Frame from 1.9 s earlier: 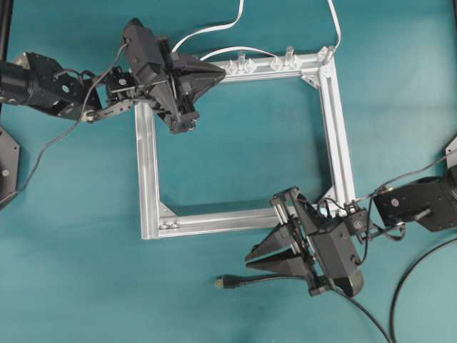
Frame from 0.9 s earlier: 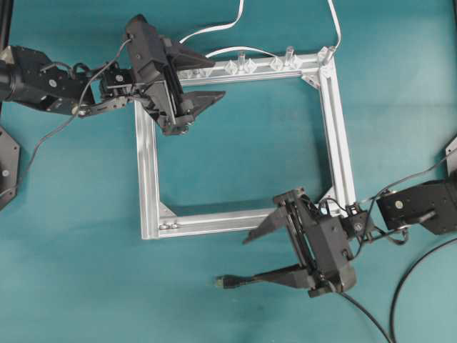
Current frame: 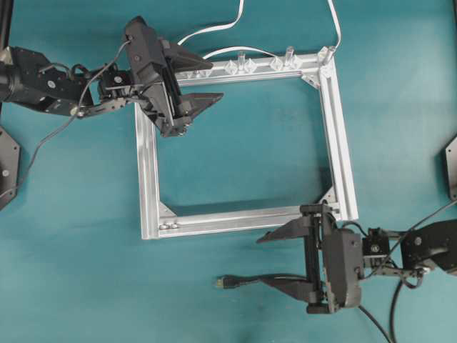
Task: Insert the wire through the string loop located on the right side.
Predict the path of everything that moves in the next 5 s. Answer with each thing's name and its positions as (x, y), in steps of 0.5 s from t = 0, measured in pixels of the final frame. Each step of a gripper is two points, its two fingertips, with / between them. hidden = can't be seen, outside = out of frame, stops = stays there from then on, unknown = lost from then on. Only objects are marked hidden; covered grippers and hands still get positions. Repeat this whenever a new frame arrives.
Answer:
black USB cable: (348, 298) (348, 298) (348, 298) (348, 298) (348, 298) (349, 295) (355, 291) (359, 288) (372, 283) (398, 275) (406, 272)
robot's left gripper: (209, 61)/(223, 100) (208, 64)/(222, 103) (205, 67)/(219, 105) stops
robot's right gripper: (260, 286)/(258, 240) (250, 292)/(249, 248) (243, 300)/(242, 257) (247, 299)/(246, 257) (255, 284)/(255, 269) (259, 279)/(259, 275) (261, 279)/(261, 276) (260, 276)/(260, 272) (264, 276)/(264, 273) (323, 273)/(322, 269) (368, 258)/(367, 255)

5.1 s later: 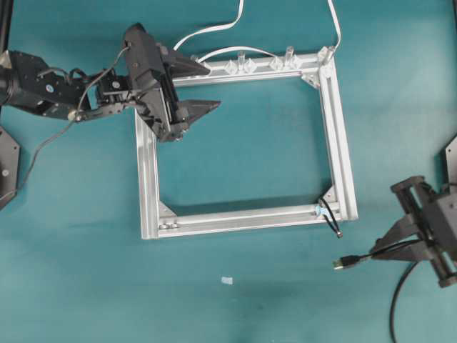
black USB cable: (407, 272) (411, 269) (413, 260) (414, 254) stops
robot's right gripper: (375, 256)/(373, 253) (400, 245)/(399, 242) (388, 214)/(387, 210) (386, 203)/(385, 200) (386, 202)/(385, 199) (386, 202)/(385, 199) (386, 202)/(385, 199) (386, 202)/(385, 199) (386, 203)/(385, 199) (376, 206)/(375, 202) (352, 209)/(351, 206)

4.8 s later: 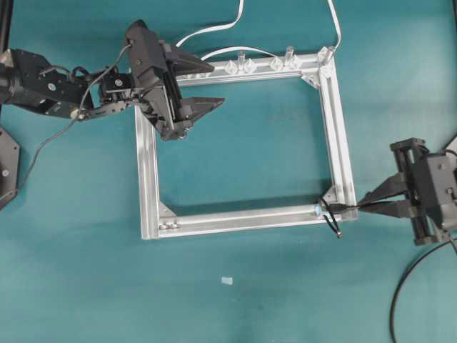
robot's left gripper: (210, 64)/(224, 103) (210, 64)/(224, 103) (210, 64)/(224, 103) (214, 87)/(225, 127) (210, 159)/(215, 199) (217, 174)/(222, 216) (249, 182)/(255, 223) (290, 194)/(294, 236) (308, 207)/(310, 229) (309, 211)/(310, 224) (309, 211)/(311, 224)
robot's right gripper: (361, 206)/(361, 203) (336, 215)/(335, 212) (328, 214)/(327, 210) (328, 214)/(327, 210) (328, 214)/(327, 210) (328, 213)/(327, 210) (328, 214)/(327, 210) (326, 212)/(326, 209) (326, 212)/(325, 208) (329, 212)/(328, 209) (330, 213)/(329, 209)

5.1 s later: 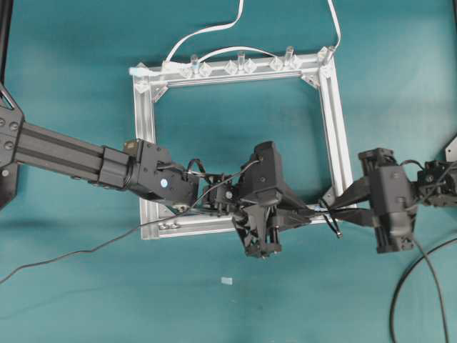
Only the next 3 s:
black USB cable: (405, 252) (383, 248) (361, 244) (343, 241) (323, 234) (315, 231) (311, 228)
robot's left gripper: (309, 211)/(310, 224) (299, 210)/(300, 224) (252, 204)/(253, 217) (204, 199)/(205, 213) (149, 212)/(150, 225) (113, 219)/(114, 231) (111, 214)/(113, 236)
robot's right gripper: (331, 217)/(330, 205) (350, 227)/(344, 185) (357, 224)/(352, 182) stops

